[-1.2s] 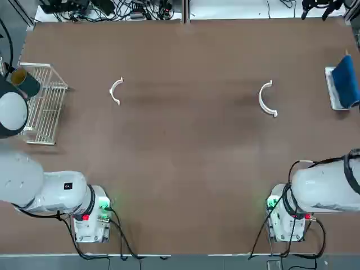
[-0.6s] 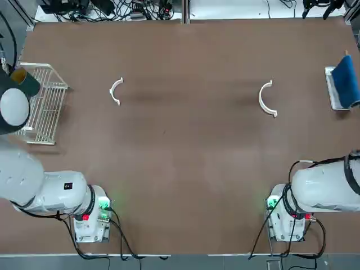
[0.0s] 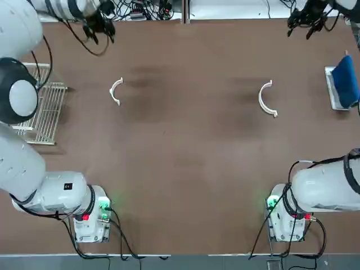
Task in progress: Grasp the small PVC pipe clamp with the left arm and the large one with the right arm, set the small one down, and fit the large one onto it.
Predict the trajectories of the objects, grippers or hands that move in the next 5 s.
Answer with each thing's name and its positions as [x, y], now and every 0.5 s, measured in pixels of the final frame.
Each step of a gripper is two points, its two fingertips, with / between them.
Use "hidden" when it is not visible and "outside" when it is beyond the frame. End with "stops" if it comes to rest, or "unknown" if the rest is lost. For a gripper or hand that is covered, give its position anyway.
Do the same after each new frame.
small white PVC pipe clamp: [115, 91] [115, 91] [115, 91] [117, 88] [121, 81] [125, 73] [151, 64] [177, 68] [194, 86] [198, 93] [198, 94]
large white PVC pipe clamp: [267, 99] [267, 99] [267, 99] [267, 99] [267, 100] [267, 100] [267, 102] [272, 89] [274, 65] [267, 51] [250, 50]
left gripper: [97, 44]/[113, 43] [101, 62]/[115, 61] [106, 80]/[116, 80] [110, 88]/[118, 88] [115, 81]/[121, 81] [119, 74]/[123, 74] [145, 65]/[148, 65] [171, 70]/[175, 69] [188, 88]/[192, 87] [192, 94]/[197, 94] [183, 81]/[191, 80]
right gripper: [289, 36]/[308, 39] [277, 56]/[293, 59] [265, 76]/[279, 79] [258, 90]/[269, 93] [259, 94]/[267, 96] [259, 98]/[264, 99] [259, 100]/[264, 99] [263, 87]/[267, 86] [264, 64]/[269, 63] [256, 49]/[261, 47] [240, 47]/[244, 46]

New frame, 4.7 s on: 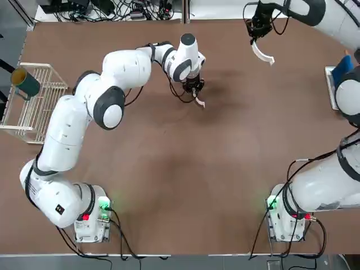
large white PVC pipe clamp: [262, 47] [242, 53] [220, 64] [198, 83] [196, 91] stops
left gripper: [192, 95]/[197, 94] [177, 72]/[188, 71] [150, 45]/[166, 42] [110, 19]/[128, 17] [90, 13]/[107, 11] outside outside outside outside outside outside
right gripper: [251, 44]/[255, 43] [232, 49]/[236, 49] [211, 60]/[215, 59] [190, 80]/[195, 80] [188, 89]/[192, 89] [188, 90]/[192, 90] [188, 90]/[192, 90] [188, 91]/[192, 91] [188, 91]/[192, 91] [187, 90]/[195, 91] [194, 75]/[205, 77]

